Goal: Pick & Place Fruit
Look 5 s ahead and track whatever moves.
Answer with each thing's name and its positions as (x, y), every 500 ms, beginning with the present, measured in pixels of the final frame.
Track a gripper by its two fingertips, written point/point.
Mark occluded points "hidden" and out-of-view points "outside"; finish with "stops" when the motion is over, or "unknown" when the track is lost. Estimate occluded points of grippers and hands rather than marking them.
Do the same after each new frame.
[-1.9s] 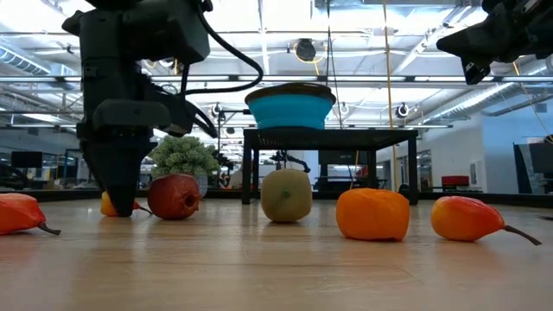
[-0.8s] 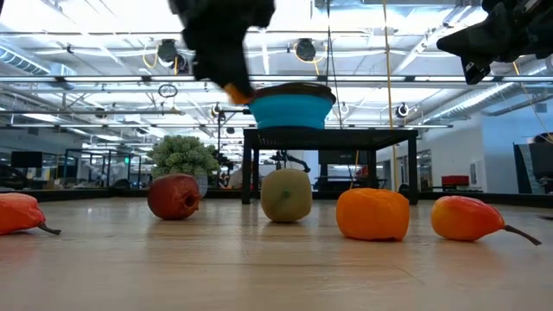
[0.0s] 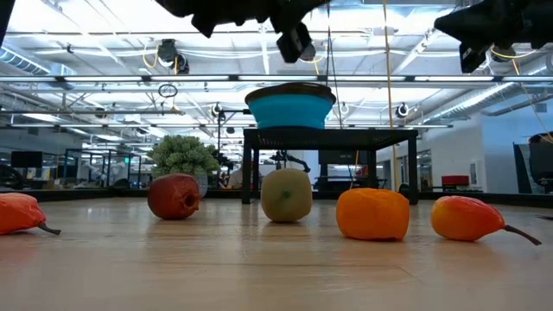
small orange-red pear: hidden hidden hidden hidden (331, 20) (332, 4) (331, 4) (330, 6) (332, 8) (334, 12) (334, 16)
robot's left gripper: outside outside outside (329, 24)/(328, 7) (340, 13)/outside (340, 9)/outside (340, 8)/outside (338, 13)/outside (342, 8)/outside (345, 15)/outside (346, 22)/(350, 6)
robot's right gripper: (435, 25)/(435, 25) (410, 11)/(410, 11) (400, 8)/(400, 9) outside outside outside (336, 4)/(331, 4) (333, 7)/(328, 3) (337, 5)/(329, 3) (335, 9)/(326, 8) (334, 16)/(327, 14)

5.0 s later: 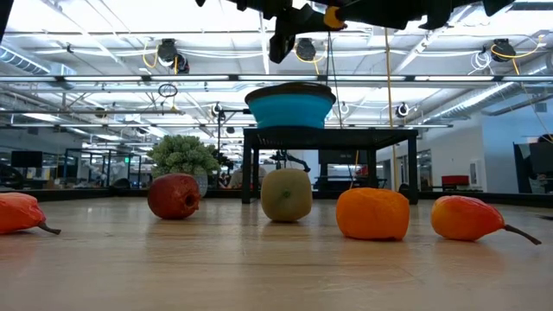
small orange-red pear: (334, 16) (334, 16) (316, 49) (318, 50) (323, 41) (323, 41) (321, 41) (324, 47) (326, 52) (324, 50) (319, 42)
robot's left gripper: (346, 22)/(350, 6) (347, 20)/(350, 4) (327, 54)/(331, 41) (328, 54)/(332, 41) (333, 45)/(337, 31) (333, 44)/(336, 30) (331, 46)/(335, 32) (331, 46)/(335, 29) (328, 56)/(336, 20) (300, 79)/(311, 46) (262, 89)/(273, 78)
robot's right gripper: (334, 16)/(327, 14) (335, 15)/(327, 14) (336, 22)/(329, 22) (341, 26)/(332, 26) (338, 31)/(334, 31) (336, 32)/(334, 32) (336, 33)/(335, 33) (337, 36)/(337, 36) (339, 43)/(339, 43) (340, 45)/(340, 45) (328, 29)/(328, 29)

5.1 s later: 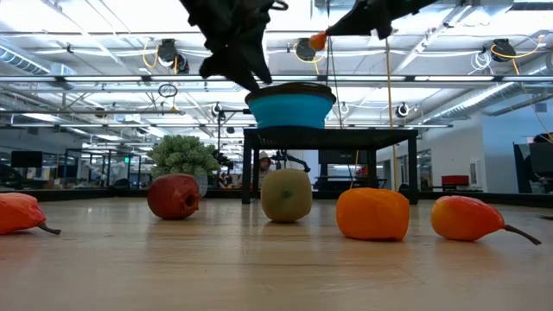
small orange-red pear: (318, 41) (312, 65) (307, 86) hidden hidden hidden hidden hidden hidden hidden hidden
robot's left gripper: (261, 94)/(270, 85) (270, 85)/(273, 81) (236, 46)/(237, 45) (202, 22)/(202, 20) (195, 19)/(195, 16) (195, 18)/(195, 16) (207, 25)/(207, 24) (216, 3)/(216, 3) outside (237, 23)/(237, 22) (221, 60)/(221, 55)
robot's right gripper: (328, 32)/(328, 32) (314, 66)/(314, 66) (314, 77)/(314, 77) (314, 89)/(314, 89) (311, 87)/(311, 87) (313, 80)/(313, 79) (353, 33)/(353, 33) (393, 17)/(393, 17) (408, 27)/(408, 27) (419, 37)/(419, 37) (425, 59)/(425, 59)

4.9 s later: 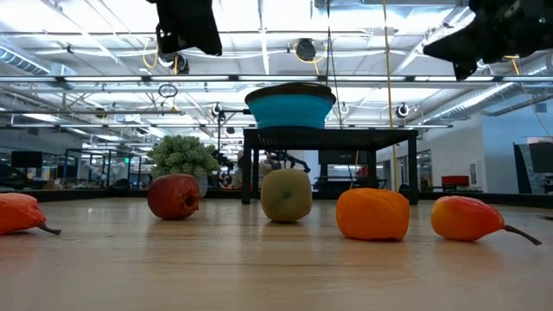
dark red pomegranate: (174, 196) (174, 196) (174, 196) (174, 196) (174, 196) (177, 187) (204, 119) (258, 1) hidden hidden hidden
robot's left gripper: (220, 56)/(220, 53) (218, 76)/(215, 63) (194, 123)/(171, 112) (206, 155)/(169, 150) (197, 202)/(155, 208) (192, 203)/(167, 207) (216, 127)/(208, 124) outside outside outside outside
robot's right gripper: (424, 52)/(424, 52) (422, 75)/(422, 75) (422, 77)/(422, 77) (422, 77)/(422, 77) (421, 76)/(421, 76) (421, 76)/(421, 76) (421, 76)/(421, 76) (421, 75)/(421, 75) (420, 70)/(420, 70) stops

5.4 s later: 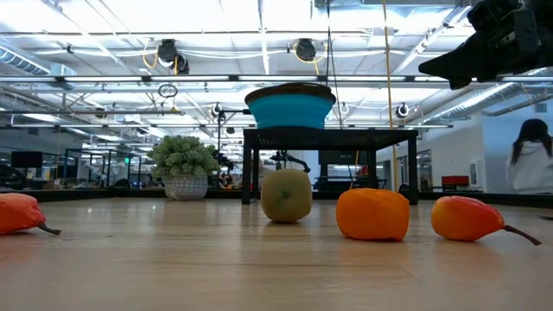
dark red pomegranate: hidden hidden (268, 22) (273, 47) hidden hidden hidden hidden hidden hidden hidden
robot's left gripper: outside outside (268, 28)/(277, 14) (273, 51)/(282, 44) (285, 87)/(292, 85) (286, 100)/(293, 98) (287, 103)/(293, 101) (287, 105)/(294, 102) (277, 78)/(287, 75) (253, 37)/(264, 18) (244, 42)/(257, 16)

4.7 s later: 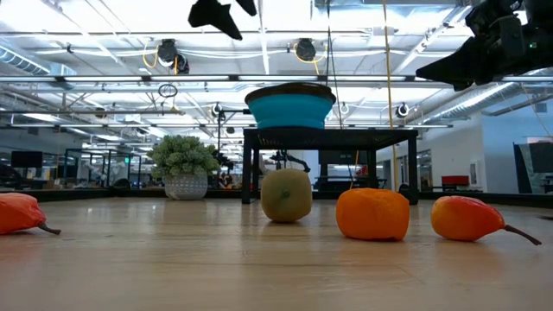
brown-green kiwi: (286, 195) (286, 195) (286, 195) (286, 195) (286, 195) (286, 195) (283, 195) (290, 150) (297, 105) (304, 62) hidden
robot's left gripper: (241, 40)/(254, 16) (247, 51)/(259, 29) (239, 105)/(272, 88) (249, 140)/(293, 126) (261, 147)/(312, 132) (257, 190)/(310, 180) (251, 212)/(307, 205) (261, 210)/(297, 206) (288, 151)/(320, 140) (322, 29)/(342, 5) outside

